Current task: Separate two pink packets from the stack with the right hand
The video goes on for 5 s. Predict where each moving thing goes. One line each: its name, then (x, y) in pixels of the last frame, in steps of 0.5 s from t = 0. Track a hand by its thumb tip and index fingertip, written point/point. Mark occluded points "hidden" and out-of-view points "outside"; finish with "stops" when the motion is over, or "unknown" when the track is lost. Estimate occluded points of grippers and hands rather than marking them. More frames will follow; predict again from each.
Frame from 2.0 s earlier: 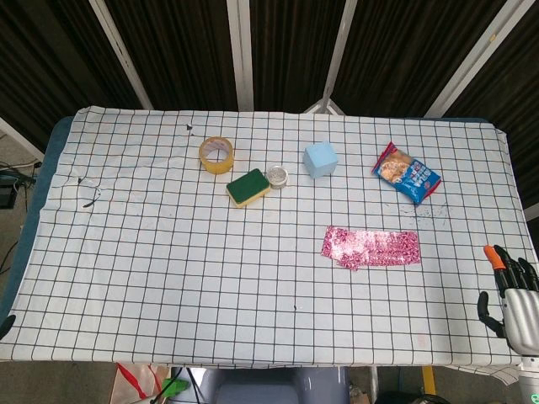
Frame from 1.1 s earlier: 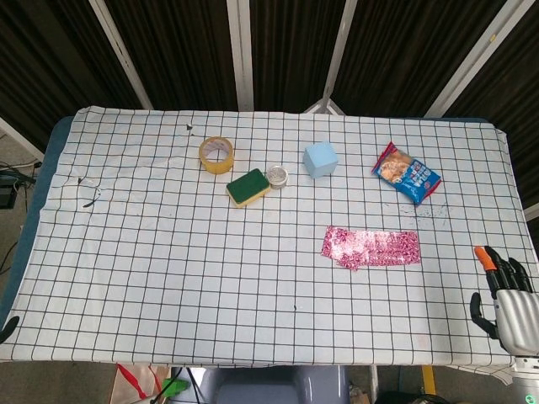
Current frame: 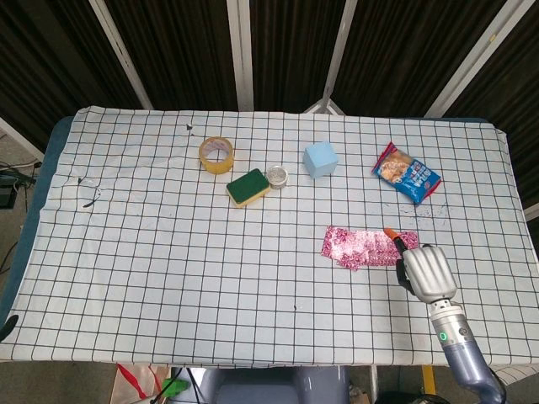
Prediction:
pink patterned packet: (335, 242) (335, 242) (335, 242) (335, 243) (334, 244) (325, 244) (311, 247) (296, 252) stops
right robot hand: (400, 261)/(387, 230) (368, 264)/(354, 237) (352, 265)/(339, 239) (347, 265)/(334, 242) (344, 268)/(331, 246) (334, 270)/(321, 245) (320, 271)/(306, 247) (307, 276)/(292, 253) (328, 260)/(317, 234) (340, 262)/(329, 238) (344, 261)/(334, 237)

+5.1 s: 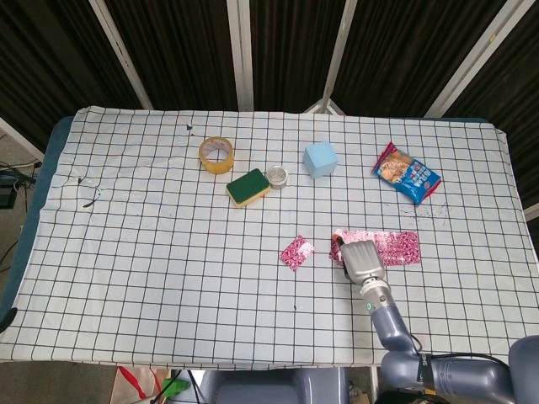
pink patterned packet: (344, 247) (344, 248) (339, 255) (332, 262) (326, 275) (323, 284) (323, 284) (323, 284) (319, 289) (314, 297) (312, 299)
right robot hand: (345, 261)/(335, 237) (351, 263)/(341, 238) (349, 270)/(338, 246) (343, 279)/(332, 254) (338, 291)/(325, 267) (334, 304)/(320, 279) (334, 309)/(319, 283) (342, 302)/(328, 277) (340, 307)/(326, 281) (339, 301)/(324, 275) (365, 283)/(353, 250)

